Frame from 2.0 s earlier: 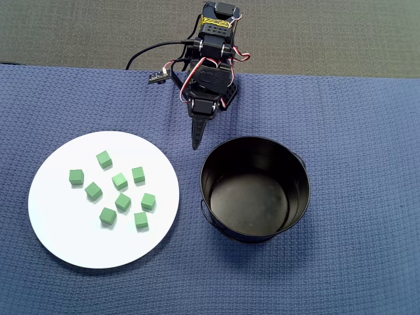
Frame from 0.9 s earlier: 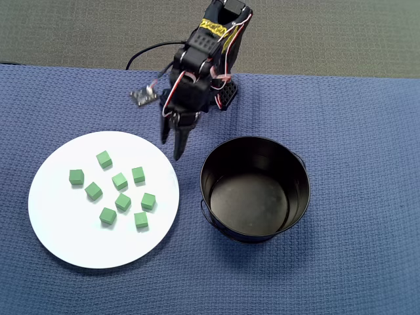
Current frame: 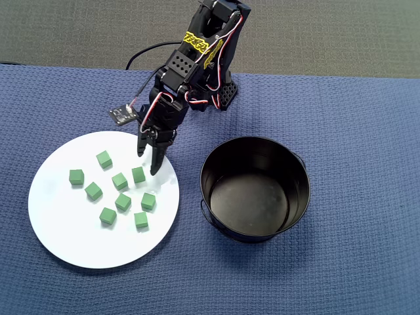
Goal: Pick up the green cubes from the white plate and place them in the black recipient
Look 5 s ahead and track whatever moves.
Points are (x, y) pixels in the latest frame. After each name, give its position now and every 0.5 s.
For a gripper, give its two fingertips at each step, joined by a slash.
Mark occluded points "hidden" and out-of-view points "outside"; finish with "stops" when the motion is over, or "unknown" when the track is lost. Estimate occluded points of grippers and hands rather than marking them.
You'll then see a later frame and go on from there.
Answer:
green cube: (138, 175) (138, 175) (138, 175) (142, 171) (160, 152) (179, 134) (210, 140) (244, 183) (249, 208) stops
gripper: (139, 160)/(147, 171) (132, 160)/(135, 170) (133, 166)/(134, 177) (136, 169)/(138, 178) (136, 170)/(136, 172) (146, 148)/(146, 150) (211, 137)/(211, 138) (248, 167)/(251, 170) (204, 157)/(207, 163) (126, 152)/(126, 152) (111, 143)/(111, 143)

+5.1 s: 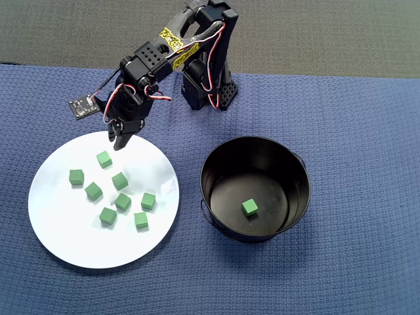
green cube: (249, 208) (249, 208) (249, 208) (249, 208) (249, 208) (249, 208) (249, 208) (249, 208) (249, 208) (252, 212) (262, 227)
green cube: (104, 159) (104, 159) (104, 159) (104, 159) (104, 159) (100, 156) (99, 156) (122, 144) (190, 152) (245, 173) (238, 176)
gripper: (111, 144)/(111, 144) (112, 150)/(116, 157) (108, 153)/(115, 163) (98, 149)/(105, 160) (95, 152)/(100, 160) (94, 153)/(96, 157) (94, 155)/(95, 157) (120, 144)/(120, 145) (196, 150)/(196, 151) (248, 169)/(254, 177) (205, 159)/(210, 166)

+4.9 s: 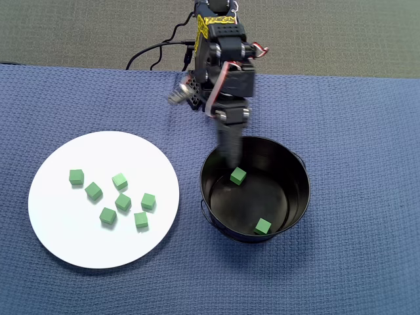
green cube: (119, 181) (119, 181) (119, 181) (120, 181) (120, 181) (121, 181) (123, 177) (128, 158) (177, 153) (239, 169) (255, 201)
gripper: (227, 161)/(233, 167) (132, 163)/(128, 170) (116, 168)/(108, 172) (121, 171)/(112, 175) (124, 175)/(115, 179) (126, 178)/(119, 182) (125, 179)/(123, 180) (121, 168)/(119, 169) (173, 142)/(172, 142) (246, 172)/(246, 174) (245, 172)/(245, 182)

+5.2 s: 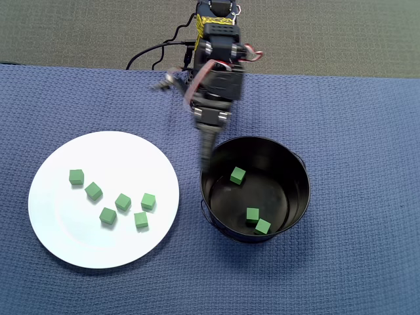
gripper: (207, 163)/(204, 170) (142, 173)/(133, 182) (140, 187)/(132, 197) (151, 193)/(147, 204) (150, 196)/(147, 207) (152, 195)/(148, 206) (151, 196)/(148, 207) (154, 193)/(151, 204) (158, 193)/(156, 204) (152, 191)/(149, 201) (151, 191)/(150, 194)

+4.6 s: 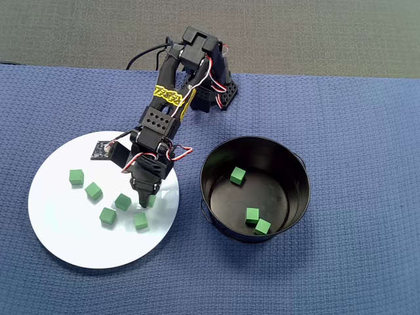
green cube: (253, 215) (253, 215) (253, 215) (253, 215) (248, 224) (244, 232) stops
green cube: (148, 199) (149, 195) (140, 179) (188, 131) (236, 166) (274, 195) (271, 195) stops
gripper: (151, 191)/(148, 200) (151, 191)/(150, 194) (142, 179)/(141, 181) (188, 134)/(187, 135) (250, 171)/(250, 173) (226, 164)/(227, 174) (130, 164)/(121, 171) (119, 174)/(109, 179) (118, 188)/(109, 196) (124, 190)/(116, 200) (123, 193)/(115, 203)

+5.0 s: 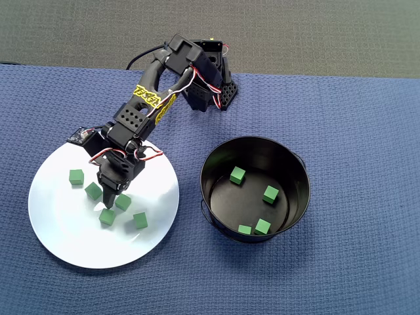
green cube: (123, 202) (123, 202) (124, 201) (126, 201) (127, 202) (128, 204) (128, 205) (128, 204) (128, 203) (124, 189) (155, 167)
gripper: (123, 193)/(115, 203) (124, 194)/(119, 200) (122, 195)/(119, 199) (122, 195)/(122, 195) (124, 196)/(115, 209) (135, 200)/(131, 216) (135, 200)/(133, 212) (130, 199)/(130, 207) (128, 200)/(127, 204) (127, 198)/(127, 200) (134, 145)/(133, 146)

